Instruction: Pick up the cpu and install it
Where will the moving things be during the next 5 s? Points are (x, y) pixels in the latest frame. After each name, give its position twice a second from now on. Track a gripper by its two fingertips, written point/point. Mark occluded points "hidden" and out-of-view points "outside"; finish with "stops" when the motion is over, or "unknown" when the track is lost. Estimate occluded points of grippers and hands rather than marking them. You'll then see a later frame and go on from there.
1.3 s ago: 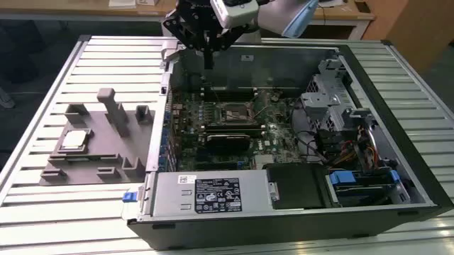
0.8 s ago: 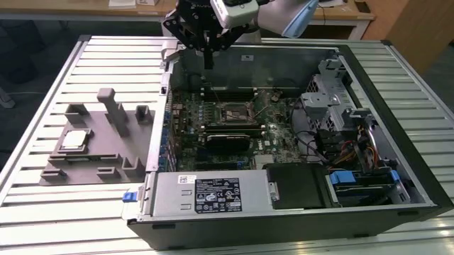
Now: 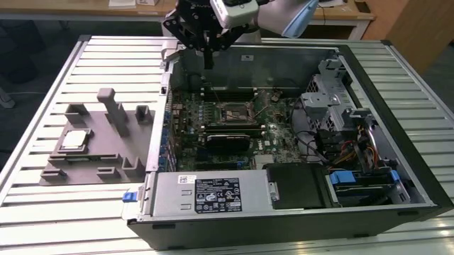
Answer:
gripper: (209, 66)/(209, 66) (206, 66)/(205, 66) (201, 66)/(200, 66) (195, 66)/(194, 66) (189, 66)/(189, 66) (183, 66)/(183, 66) (177, 66)/(177, 66) (171, 66)/(171, 66) (166, 66)/(165, 66) (159, 66)/(159, 66) (153, 66)/(153, 66)

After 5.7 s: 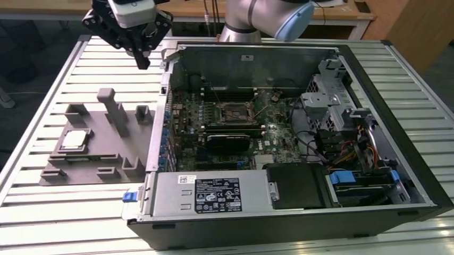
gripper: (145, 66)/(144, 66) (139, 66)/(139, 66) (134, 66)/(133, 66) (129, 66)/(129, 66) (124, 66)/(124, 66) (120, 66)/(119, 66) (115, 66)/(115, 66) (110, 67)/(110, 67) (107, 68)/(106, 68) (105, 70)/(104, 70) (103, 72)/(103, 72)

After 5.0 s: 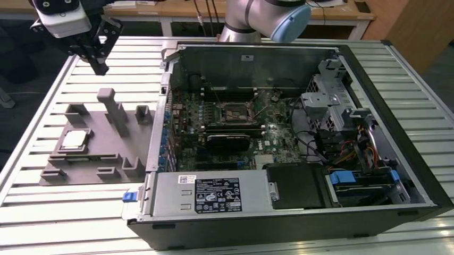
gripper: (103, 72)/(103, 72) (101, 75)/(100, 75) (97, 78)/(97, 78) (93, 80)/(93, 80) (90, 83)/(89, 83) (86, 84)/(86, 84) (84, 86)/(83, 86) (81, 87)/(81, 87) (80, 89)/(80, 89) (79, 90)/(79, 90) (78, 92)/(78, 92)

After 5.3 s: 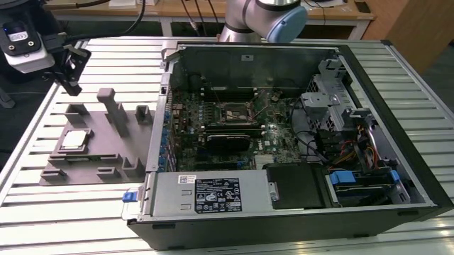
gripper: (77, 93)/(77, 93) (75, 94)/(75, 94) (75, 96)/(74, 96) (74, 98)/(74, 98) (73, 99)/(73, 99) (72, 100)/(72, 100) stops

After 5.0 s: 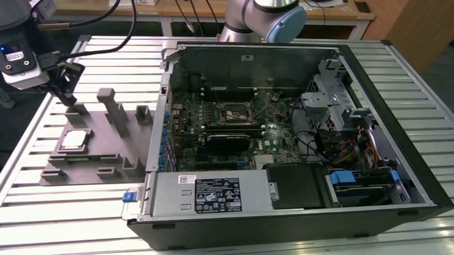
gripper: (73, 103)/(72, 103) (72, 104)/(72, 104) (71, 106)/(71, 106) (70, 108)/(70, 108) (70, 110)/(70, 110) (70, 111)/(69, 111) (70, 113)/(70, 113) (70, 114)/(70, 114) (70, 117)/(70, 117) (70, 119)/(70, 119) (70, 122)/(70, 122)

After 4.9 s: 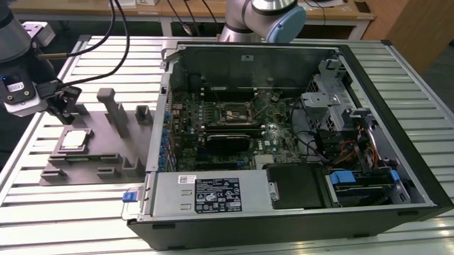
gripper: (70, 121)/(70, 121) (70, 124)/(70, 124) (70, 127)/(70, 127) (70, 129)/(70, 129) (70, 131)/(70, 131) (71, 134)/(70, 134) (70, 136)/(70, 136) (72, 138)/(71, 138) stops

